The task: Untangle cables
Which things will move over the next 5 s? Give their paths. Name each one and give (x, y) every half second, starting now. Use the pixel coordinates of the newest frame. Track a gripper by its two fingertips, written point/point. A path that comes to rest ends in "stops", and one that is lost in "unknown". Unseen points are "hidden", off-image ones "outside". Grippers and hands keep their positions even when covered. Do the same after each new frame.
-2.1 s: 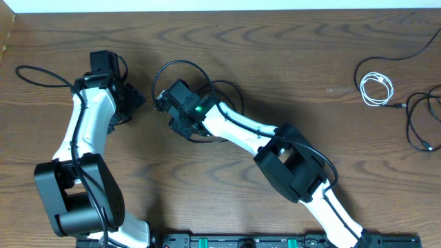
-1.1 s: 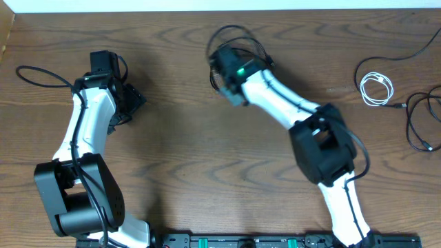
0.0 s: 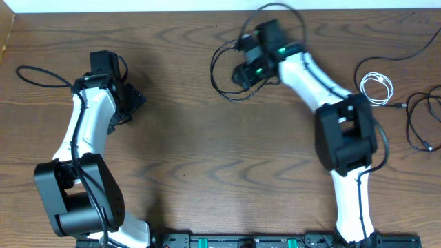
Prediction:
looped black USB cable: (241, 70) (241, 70) (252, 63) (334, 61) (383, 74) stops
coiled white cable: (377, 89) (377, 89) (377, 89) (380, 89) (398, 104) stops
long black cable: (407, 96) (407, 96) (407, 96) (409, 98) (412, 105) stops
robot's right gripper: (231, 81)/(244, 72) (222, 101)/(230, 88) (241, 88)/(241, 88) (310, 80)/(310, 80) (348, 88)/(354, 88) (342, 86)/(364, 87) (331, 79)/(361, 82) (331, 79)/(360, 82) (331, 79)/(360, 82) (331, 79)/(360, 82) (335, 68)/(366, 70)

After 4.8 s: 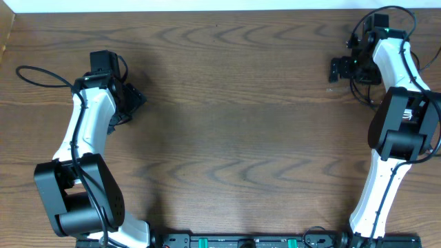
robot's left gripper: (115, 123)/(138, 102) (115, 123)/(138, 103) (115, 123)/(138, 103) (115, 123)/(138, 103) (115, 123)/(138, 103) (115, 123)/(138, 103) (115, 123)/(138, 103) (115, 123)/(138, 103) (105, 88)/(131, 65) (103, 139)/(131, 115) (118, 131)/(141, 115)
robot's right gripper: (331, 78)/(360, 82) (348, 19)/(392, 17) (389, 72)/outside (345, 113)/(396, 106) (329, 130)/(371, 124) (326, 139)/(365, 135) stops

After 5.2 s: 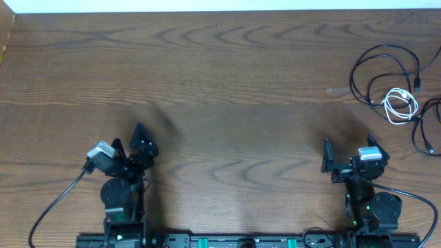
robot's left gripper: (121, 138)/(143, 125) (122, 145)/(148, 135) stops

